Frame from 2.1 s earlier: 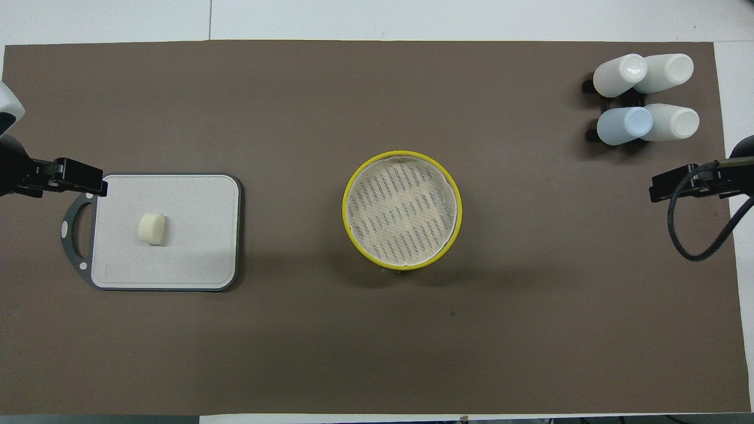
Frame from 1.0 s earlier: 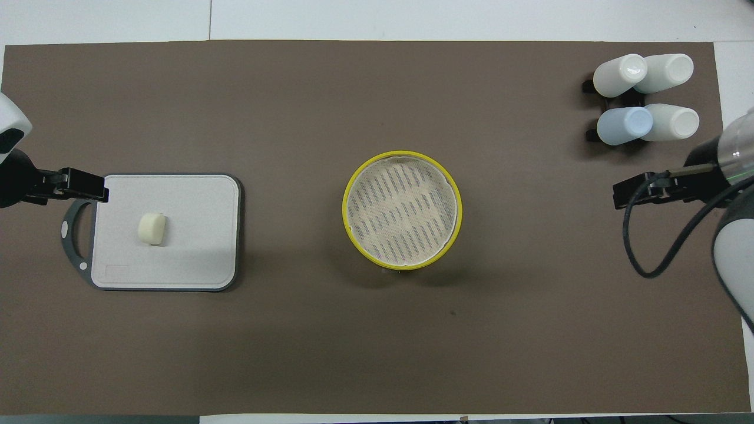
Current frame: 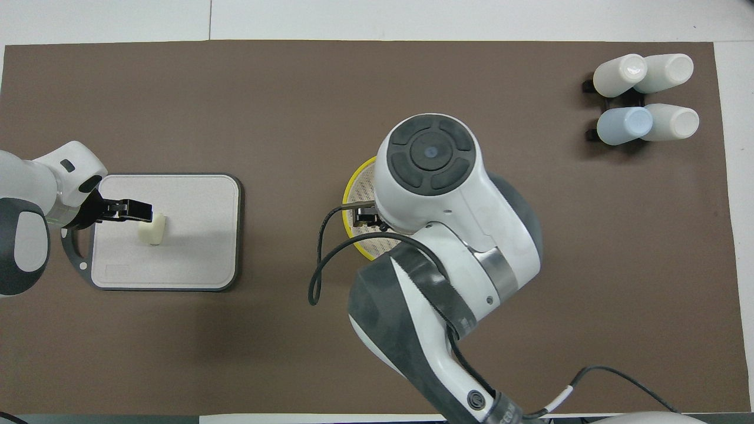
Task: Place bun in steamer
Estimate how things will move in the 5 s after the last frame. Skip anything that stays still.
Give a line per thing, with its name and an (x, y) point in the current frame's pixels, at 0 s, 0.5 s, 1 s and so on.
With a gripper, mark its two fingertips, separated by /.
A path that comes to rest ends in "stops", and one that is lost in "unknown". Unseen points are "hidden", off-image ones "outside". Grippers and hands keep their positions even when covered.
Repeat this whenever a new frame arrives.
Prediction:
white bun: (152, 228) (152, 228) (152, 228) (152, 228) (152, 228) (152, 228) (159, 225) (173, 217) (186, 209) (252, 204) (347, 197)
yellow-rimmed steamer lid: (402, 210) (402, 210) (402, 210) (402, 210) (403, 214) (430, 201) (482, 173) (530, 158) (579, 143) (602, 138) (610, 143)
robot's left gripper: (146, 215)/(99, 216) (154, 216)/(109, 217) (160, 221)/(117, 222) (163, 222)/(120, 223) (163, 223)/(120, 225) (167, 227)/(125, 228) (165, 228)/(134, 229) (159, 227)/(141, 228) (158, 210)/(138, 212) (264, 196)/(242, 202) (356, 187)/(337, 194)
robot's right gripper: (429, 218)/(376, 221) (387, 219)/(338, 220) (374, 218)/(327, 218) (366, 219)/(326, 219) (350, 222)/(344, 222) (354, 210)/(349, 210) (459, 155)/(454, 155) (522, 139)/(516, 140) (541, 139)/(536, 140) (548, 141)/(543, 141) (553, 146)/(548, 146)

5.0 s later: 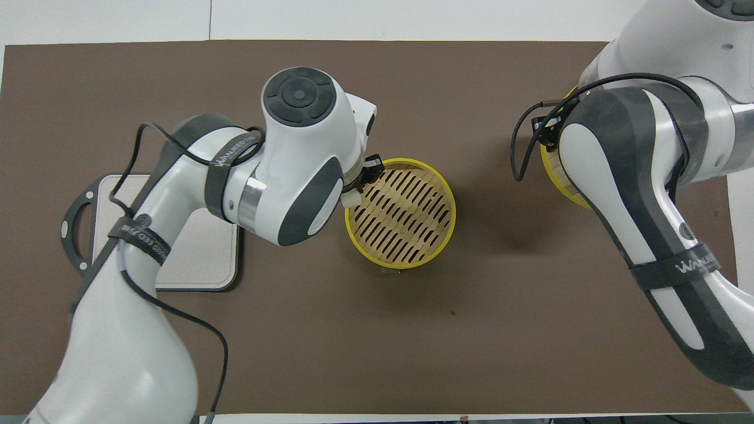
white bun: (351, 197) hidden hidden hidden hidden (394, 216) (394, 216) hidden hidden hidden hidden
yellow-rimmed steamer lid: (610, 144) (608, 150) (608, 153) (609, 154) hidden hidden hidden (429, 197) (408, 202) stops
robot's left gripper: (359, 187)/(340, 194) (396, 196)/(377, 203) (406, 210)/(388, 217) (404, 212)/(382, 220) (409, 200)/(369, 217) (319, 150)/(276, 178) (235, 152)/(184, 175) (183, 160)/(128, 178) (143, 174)/(83, 188) (93, 185)/(32, 197) (113, 202)/(53, 211)
robot's right gripper: (553, 146)/(548, 146) (549, 151)/(544, 152) (550, 156)/(545, 156) (551, 156)/(546, 157) (548, 153)/(543, 154) (498, 163)/(492, 163) (426, 173)/(421, 173) (369, 185)/(365, 184) (351, 189)/(346, 188) stops

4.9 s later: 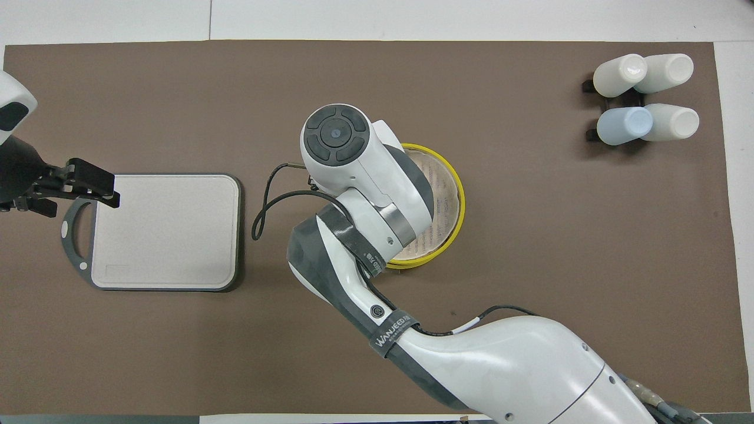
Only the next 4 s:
robot's left gripper: (113, 200)/(53, 209) (112, 199)/(52, 207) (110, 202)/(48, 205) (111, 201)/(50, 204) (119, 199)/(57, 201) (119, 188)/(58, 189) stops
robot's right gripper: (351, 193)/(346, 192) (347, 198)/(342, 197) (346, 200)/(342, 200) (348, 200)/(344, 199) (358, 203)/(337, 199) (410, 168)/(359, 160) (560, 138)/(502, 144) (652, 165)/(593, 172) (703, 176)/(643, 175)

